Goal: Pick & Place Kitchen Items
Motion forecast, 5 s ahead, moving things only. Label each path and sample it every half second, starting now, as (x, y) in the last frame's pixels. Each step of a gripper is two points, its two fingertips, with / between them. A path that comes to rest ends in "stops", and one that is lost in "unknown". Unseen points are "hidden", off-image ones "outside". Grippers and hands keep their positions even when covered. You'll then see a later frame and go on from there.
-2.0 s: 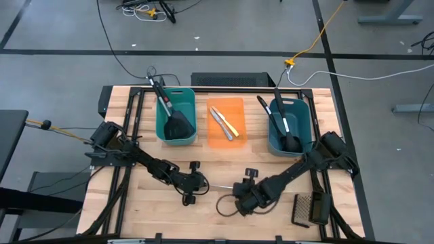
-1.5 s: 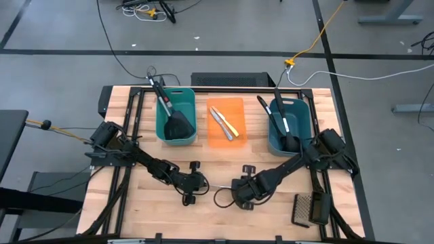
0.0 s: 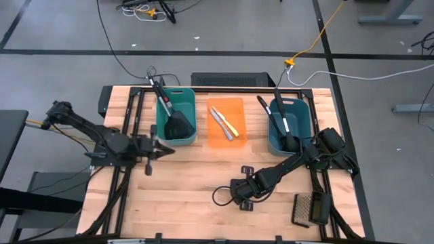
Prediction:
silver table knife: (233, 189) (235, 190) (237, 192) (242, 195) (237, 186) (243, 150) (273, 131) (273, 131) (256, 116) (227, 110) (223, 117)
robot's right gripper: (239, 191)/(239, 190) (238, 191)/(238, 191) (237, 193)/(238, 192) (234, 194)/(234, 193) (233, 186)/(233, 185) (254, 159)/(253, 158) (272, 146)/(272, 145) (272, 143)/(272, 142) (262, 132)/(262, 131) (238, 124)/(239, 124) (236, 131)/(236, 131)

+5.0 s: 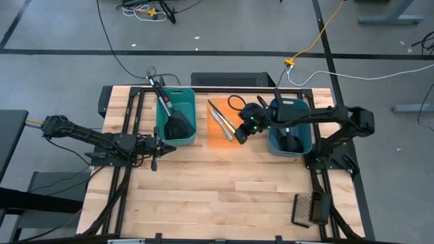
robot's right gripper: (236, 131)/(236, 131) (234, 133)/(234, 133) (235, 133)/(235, 132) (236, 128)/(236, 128) (234, 132)/(234, 131) (238, 130)/(238, 130) (238, 131)/(239, 130) (238, 131)/(238, 130) (239, 131)/(240, 130) (235, 131)/(237, 129) (227, 125)/(229, 123)

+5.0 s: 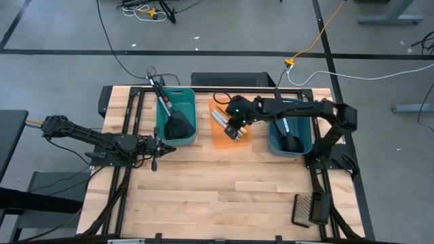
robot's right gripper: (227, 125)/(229, 123) (227, 133)/(227, 133) (235, 145)/(236, 141) (237, 147)/(237, 139) (238, 145)/(239, 139) (238, 144)/(239, 140) (236, 144)/(237, 140) (236, 144)/(237, 141) (238, 142)/(238, 140) (239, 143)/(239, 141) (244, 143)/(244, 141)

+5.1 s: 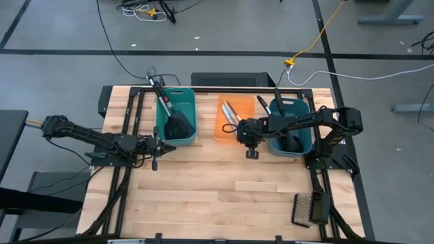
robot's left gripper: (177, 148)/(177, 149) (177, 148)/(177, 149) (177, 148)/(177, 148) (175, 145)/(175, 146) (167, 144)/(167, 144) (165, 140)/(165, 140) (169, 146)/(169, 146) (171, 142)/(171, 142) stops
robot's right gripper: (244, 143)/(244, 142) (244, 142)/(244, 141) (240, 142)/(240, 139) (244, 140)/(245, 134) (260, 147)/(260, 147) (276, 144)/(276, 143) (275, 143)/(275, 143) (271, 143)/(271, 143) (271, 142)/(271, 141) stops

